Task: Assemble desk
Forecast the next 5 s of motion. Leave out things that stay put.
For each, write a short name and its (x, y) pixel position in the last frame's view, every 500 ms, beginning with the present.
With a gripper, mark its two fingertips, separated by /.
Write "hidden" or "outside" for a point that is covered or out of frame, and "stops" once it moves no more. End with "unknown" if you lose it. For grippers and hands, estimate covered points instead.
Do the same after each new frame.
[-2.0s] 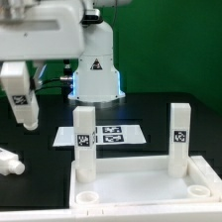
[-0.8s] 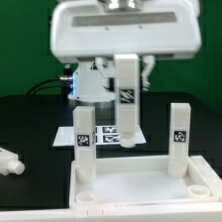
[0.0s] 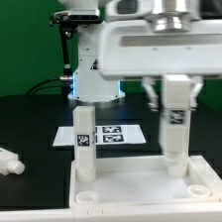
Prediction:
white table leg: (175, 118) (204, 121) (201, 133) (203, 142) (206, 148) (206, 153) (197, 155) (195, 155) (195, 155) stops
white desk top: (139, 184) (139, 184) (139, 184) (139, 184) (139, 183) (139, 183) (139, 183) (139, 183) (139, 183) (134, 183) (134, 182)
gripper: (156, 107)/(177, 107) (191, 113)/(212, 112) (190, 125)/(211, 125) (192, 133)/(213, 133) (193, 140)/(213, 139) (193, 144)/(213, 144) (182, 142)/outside (174, 121)/(220, 121) (170, 128)/(218, 129) (180, 128)/(210, 130) (185, 128)/(206, 131)

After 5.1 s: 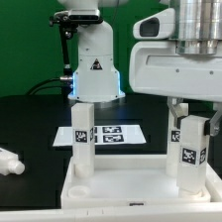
white table leg: (193, 156) (201, 157) (201, 157) (201, 157) (201, 157) (197, 158) (199, 158) (202, 159) (204, 159) (205, 159) (206, 159)
white desk top: (134, 182) (141, 185) stops
gripper: (186, 129)/(207, 132) (198, 131)/(207, 136) (195, 129)/(211, 139) (185, 131)/outside (173, 133)/outside (186, 133)/(209, 133) (186, 133)/(201, 137) (193, 131)/(198, 137) (195, 129)/outside (183, 133)/outside (198, 133)/outside

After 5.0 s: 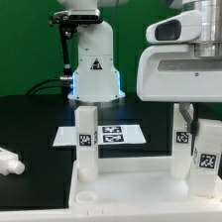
white table leg: (206, 159) (203, 160) stops
gripper: (198, 133)/outside (198, 134)/(218, 137) (201, 133)/(212, 138) (185, 133)/outside (177, 135)/outside (183, 137)/outside (194, 135)/(215, 137) (195, 134)/(210, 139) (203, 133)/(205, 138) (190, 132)/(218, 140) (183, 136)/outside

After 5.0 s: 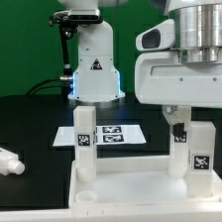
white table leg: (201, 160) (201, 160) (200, 161) (199, 162) (197, 162) (191, 161) stops
white desk top: (140, 184) (140, 184) (138, 182) (137, 181) (136, 180) (134, 182) stops
gripper: (183, 136)/outside (183, 135)/outside (192, 135)/(212, 138) (194, 133)/(206, 139) (198, 134)/(196, 140) (199, 132)/(196, 141) (201, 109)/(200, 118) (192, 109)/(195, 116) (154, 102)/(174, 104) (109, 97)/(122, 96) (87, 99)/(94, 98)

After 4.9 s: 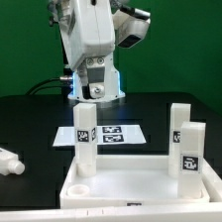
gripper: (89, 98)/(96, 97) (32, 110)/(27, 110) (27, 115)/(25, 116) outside outside/(5, 128) outside/(18, 134) outside/(32, 132) outside/(24, 128) outside/(19, 136) outside/(16, 147) outside/(11, 150)

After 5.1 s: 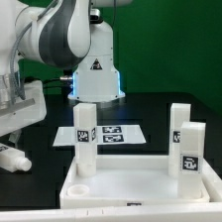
white table leg: (8, 157) (15, 143) (23, 139) (21, 139) (31, 140) (32, 144) stops
gripper: outside/(8, 151) (4, 145)/(11, 138) (19, 140)/(17, 134) (20, 139)/(13, 134) (33, 139)/(22, 135) (36, 140)/(13, 132) (26, 134)/(17, 118) (20, 135)/(25, 119) (10, 136)/(39, 126) (14, 135)/(48, 129) (14, 136)/(47, 135)

